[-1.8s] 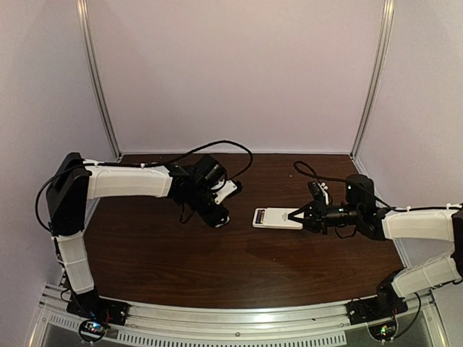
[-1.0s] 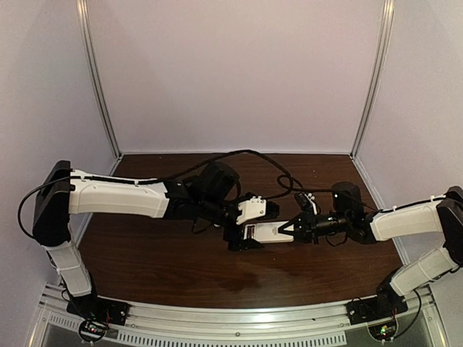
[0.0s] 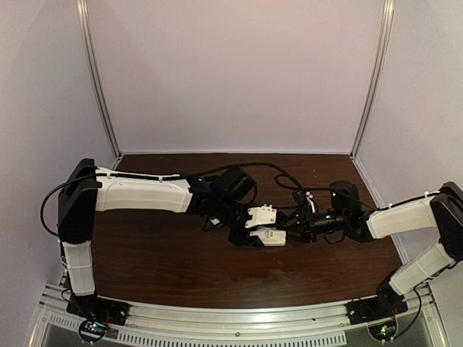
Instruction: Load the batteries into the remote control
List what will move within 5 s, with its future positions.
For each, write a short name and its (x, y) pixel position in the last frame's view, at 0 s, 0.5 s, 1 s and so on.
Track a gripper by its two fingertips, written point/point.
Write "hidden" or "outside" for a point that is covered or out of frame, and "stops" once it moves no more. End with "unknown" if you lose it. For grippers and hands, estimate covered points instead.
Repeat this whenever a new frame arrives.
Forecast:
white remote control: (262, 236) (248, 250) stops
white battery cover: (220, 220) hidden (220, 220) (220, 220) (220, 220) (221, 220) (229, 216) (236, 176) (225, 180) (230, 195) (229, 203)
left gripper: (263, 246)/(263, 227) (250, 259)/(250, 241) (251, 258)/(250, 238) (228, 216)/(239, 208) (220, 220)/(225, 214) (222, 224)/(226, 217) (232, 220)/(234, 216) (233, 182)/(234, 178) (216, 190)/(217, 185) (220, 206)/(221, 201) (214, 205)/(217, 196)
right gripper: (276, 226)/(278, 231) (299, 210)/(302, 220) (303, 207)/(306, 216) (306, 187)/(310, 194) (307, 191)/(308, 194) (307, 194)/(308, 197) (301, 196)/(302, 199) (275, 170)/(276, 178) (250, 172)/(259, 184) (240, 190)/(241, 205) (237, 207)/(238, 211)

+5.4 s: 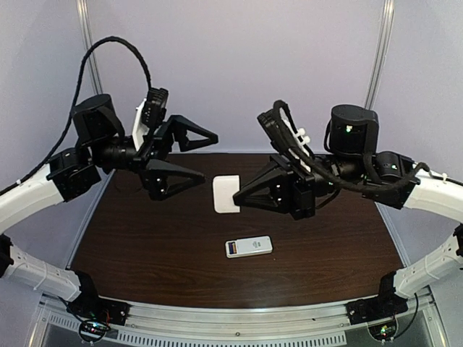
white battery cover: (226, 194) (231, 201) (229, 207) (229, 209) (227, 215) (226, 224) (224, 237) (227, 247) (229, 249) stops
left gripper: (205, 179)/(218, 139) (226, 217)/(219, 180) (230, 227)/(225, 189) (230, 226)/(225, 191) (231, 227)/(228, 203) (230, 234)/(227, 214) (229, 247)/(225, 229) (230, 257)/(227, 238) (231, 259)/(229, 241) stops
right gripper: (233, 198)/(234, 202) (234, 201)/(234, 205) (234, 207)/(235, 210) (234, 209)/(234, 212) (240, 207)/(241, 211) (253, 201)/(256, 207) (262, 213)/(263, 217) (259, 223)/(260, 226) (256, 226)/(257, 228) stops

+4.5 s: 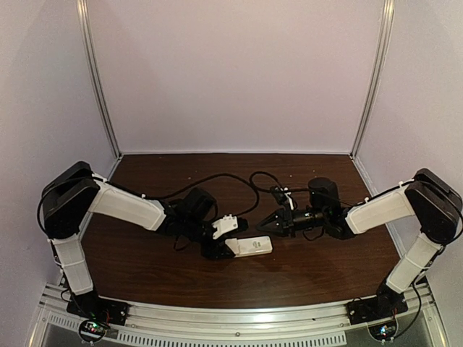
left gripper: (235, 255)/(231, 238) (234, 256)/(231, 239) (235, 257)/(231, 239) (234, 262)/(231, 236) (233, 245)/(232, 238) (231, 246)/(231, 244) (234, 247)/(234, 245) (236, 248)/(235, 246) (236, 248)/(235, 246) (226, 247)/(226, 245) (226, 247)/(226, 245)
right gripper: (256, 226)/(257, 228) (256, 226)/(257, 228) (256, 226)/(257, 228) (256, 226)/(257, 228) (265, 217)/(266, 220) (270, 219)/(271, 222) (271, 220)/(272, 223) (274, 223)/(275, 226) (276, 227)/(277, 230) (275, 236)/(276, 238) (272, 240)/(273, 242)

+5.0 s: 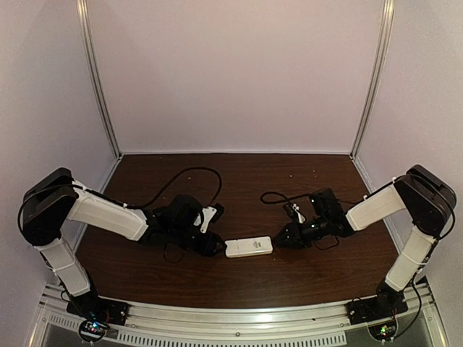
white remote control: (249, 247) (249, 247) (250, 248) (250, 249) (250, 248) (250, 248) (250, 248) (250, 248) (250, 249) (253, 221) (251, 190)
white battery cover: (232, 249) (233, 248) (234, 247) (234, 247) (234, 247) (234, 247) (234, 247) hidden (234, 249) (235, 227) (234, 206)
left gripper: (226, 247)/(226, 245) (231, 249)/(231, 247) (233, 246)/(233, 244) (234, 245)/(234, 243) (237, 247)/(237, 245) (241, 240)/(241, 237) (250, 242)/(248, 230) (252, 254)/(250, 235) (252, 258)/(251, 239) (256, 231)/(255, 211) (252, 202)/(253, 179)
right gripper: (272, 240)/(273, 242) (269, 244)/(270, 246) (269, 245)/(270, 248) (270, 246)/(270, 248) (268, 244)/(269, 247) (278, 209)/(280, 211) (308, 171)/(312, 169) (312, 176)/(317, 173) (309, 186)/(313, 182) (301, 187)/(305, 180) (287, 183)/(287, 164)

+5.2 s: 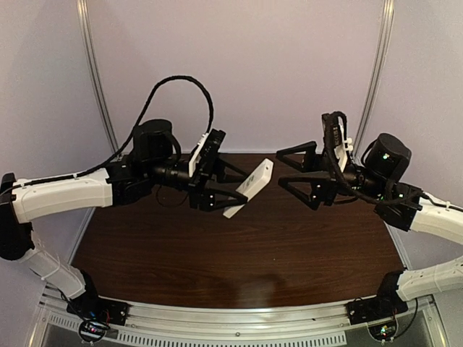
white remote control: (248, 188) (247, 187) (249, 185) (250, 183) (253, 197) (261, 231) (265, 251) stops
left gripper: (247, 200)/(250, 177) (247, 197)/(250, 176) (246, 198)/(248, 172) (245, 200)/(247, 169) (192, 189)/(205, 166) (173, 193)/(185, 176) (167, 202)/(177, 186) (171, 207)/(181, 191) (173, 208)/(183, 193) (174, 186)/(184, 172) (175, 181)/(183, 170)
right gripper: (278, 181)/(276, 155) (256, 186)/(262, 158) (253, 184)/(261, 159) (250, 181)/(260, 160) (245, 192)/(259, 178) (248, 226)/(263, 216) (251, 248)/(263, 235) (250, 251)/(263, 236) (245, 256)/(267, 234) (244, 223)/(261, 216) (275, 194)/(289, 201)

